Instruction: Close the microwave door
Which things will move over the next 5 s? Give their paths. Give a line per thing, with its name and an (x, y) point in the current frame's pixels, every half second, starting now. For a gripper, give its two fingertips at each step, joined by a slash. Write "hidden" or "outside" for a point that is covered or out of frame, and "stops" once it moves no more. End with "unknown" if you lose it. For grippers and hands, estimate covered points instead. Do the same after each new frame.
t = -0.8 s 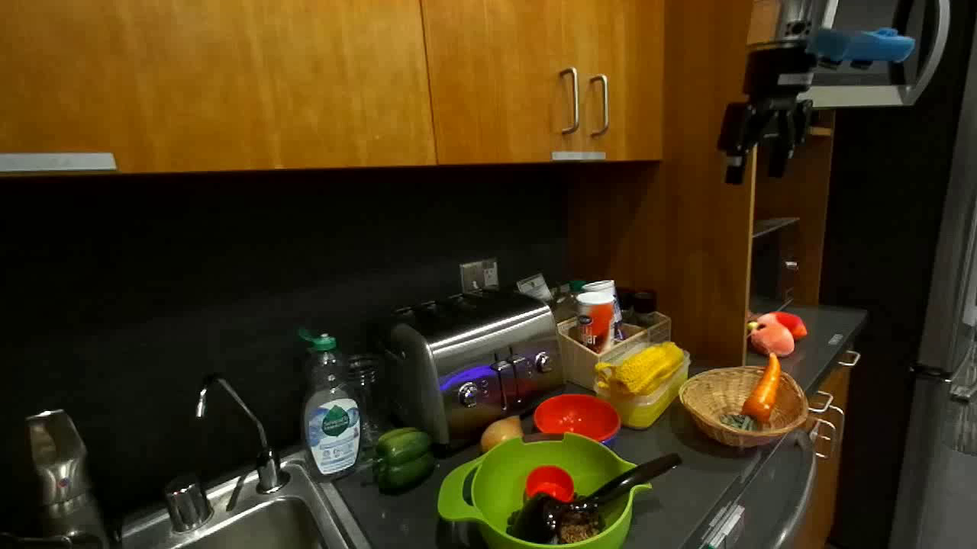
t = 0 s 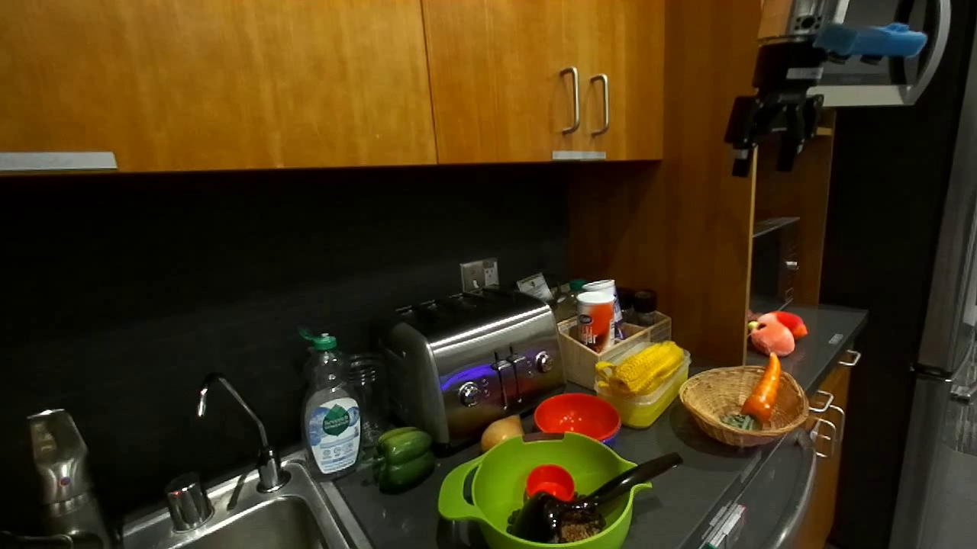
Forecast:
silver microwave door: (861, 34) (861, 34) (861, 34) (861, 34) (861, 34) (861, 34) (858, 34) (836, 39) (813, 44) stops
black robot gripper: (740, 174)/(783, 169) (791, 103)/(848, 118) (827, 38)/(896, 81) (849, 26)/(914, 49) (866, 13)/(924, 23) (862, 1)/(909, 17) (827, 8)/(876, 25) (814, 10)/(860, 30) (800, 12)/(845, 35) (825, 6)/(868, 28) (853, 3)/(899, 26)

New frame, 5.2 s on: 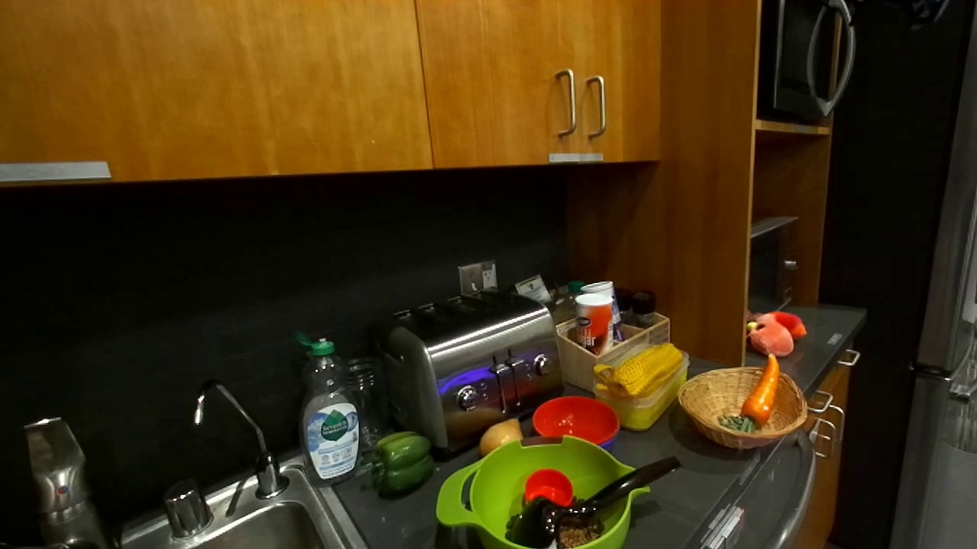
black robot gripper: (862, 3)/(910, 27) (833, 6)/(875, 35) (806, 7)/(842, 40) (792, 6)/(829, 35) (795, 11)/(835, 40) (811, 27)/(861, 53) (839, 49)/(898, 75) (839, 88)/(912, 108) (827, 125)/(906, 136) (834, 140)/(901, 152) (841, 156)/(896, 168)

